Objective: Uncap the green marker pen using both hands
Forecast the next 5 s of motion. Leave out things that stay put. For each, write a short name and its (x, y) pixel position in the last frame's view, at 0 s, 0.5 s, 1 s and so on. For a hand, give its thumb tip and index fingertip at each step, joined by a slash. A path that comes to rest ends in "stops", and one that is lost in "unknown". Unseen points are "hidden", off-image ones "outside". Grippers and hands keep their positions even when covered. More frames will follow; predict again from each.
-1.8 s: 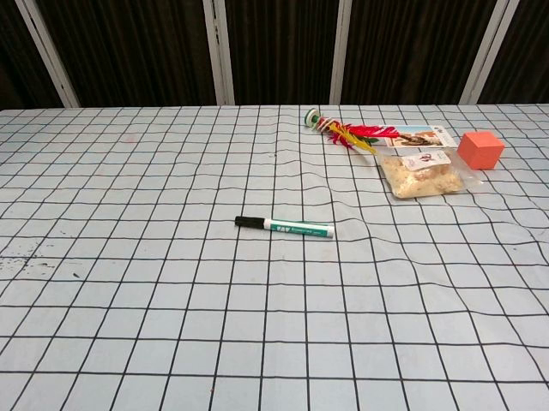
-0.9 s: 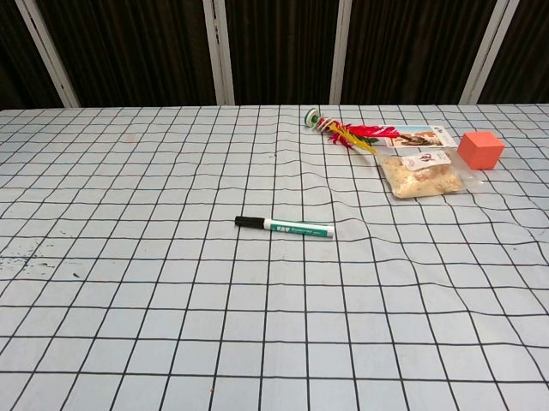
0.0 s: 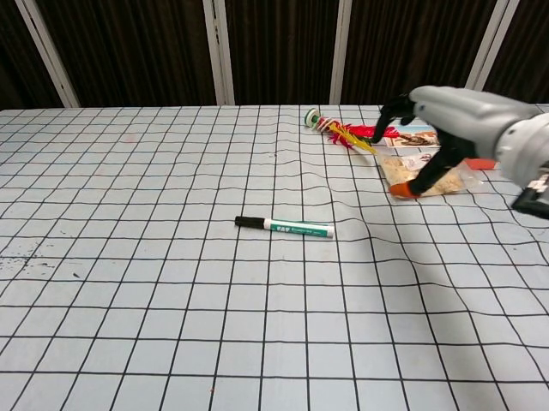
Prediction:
green and white marker pen: (293, 228) (293, 228) (293, 228) (293, 228) (296, 227) (299, 227) (299, 228) (300, 228) (296, 219) (315, 180) (340, 130)
black marker cap: (250, 223) (250, 223) (250, 223) (250, 223) (252, 223) (254, 225) (255, 227) (255, 226) (250, 216) (265, 177) (281, 128)
right robot hand: (392, 189)/(375, 140) (312, 220)/(304, 187) (303, 242)/(298, 214) (297, 233)/(296, 213) (300, 229)/(301, 214) (303, 232)/(305, 217) (303, 234)/(305, 221) (303, 234)/(305, 221) (300, 225)/(302, 211) (323, 188)/(325, 172) (351, 139)/(353, 121)

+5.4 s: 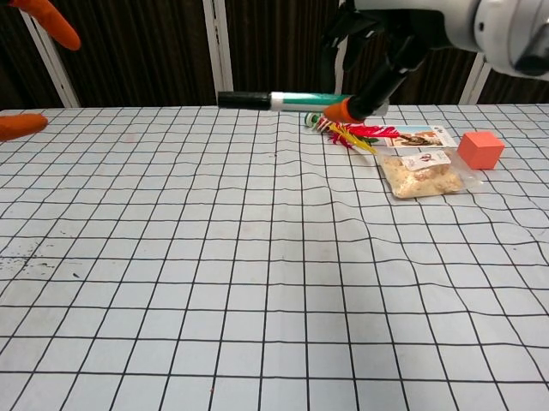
green and white marker pen: (320, 103) (286, 121) (284, 130) (286, 130) (288, 131) (288, 130) (284, 131) (289, 134) (309, 152) (326, 180) (321, 229)
black marker cap: (244, 101) (211, 119) (211, 127) (213, 127) (215, 127) (215, 127) (211, 122) (207, 123) (158, 124) (114, 140) (143, 207)
left robot hand: (45, 121)/(76, 46) (128, 131)/(149, 76) (175, 141)/(190, 94) (194, 146)/(205, 104) (208, 144)/(215, 110) (213, 140)/(214, 117) (208, 132)/(208, 110) (201, 132)/(203, 111) (153, 134)/(152, 113) (111, 150)/(108, 129) (139, 216)/(138, 198)
right robot hand: (327, 112)/(329, 92) (293, 130)/(295, 110) (290, 139)/(294, 120) (292, 139)/(295, 120) (294, 139)/(297, 120) (294, 138)/(297, 120) (290, 141)/(294, 122) (296, 143)/(299, 125) (318, 161)/(320, 143) (337, 188)/(339, 171) (330, 236)/(331, 221)

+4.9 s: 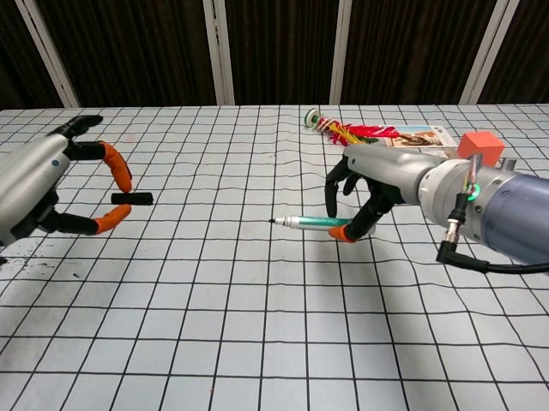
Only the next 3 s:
green and white marker pen: (323, 224) (315, 246) (311, 248) (311, 248) (310, 253) stops
black marker cap: (132, 199) (179, 235) (178, 247) stops
left robot hand: (128, 208)/(127, 190) (174, 244)/(178, 223) (173, 256)/(186, 201) (126, 200)/(130, 122) (22, 161)/(25, 82) (6, 154)/(6, 74) outside
right robot hand: (331, 231)/(332, 216) (324, 254)/(326, 238) (319, 255)/(321, 241) (318, 256)/(320, 242) (319, 259)/(318, 241) (327, 254)/(313, 223) (439, 197)/(415, 166)

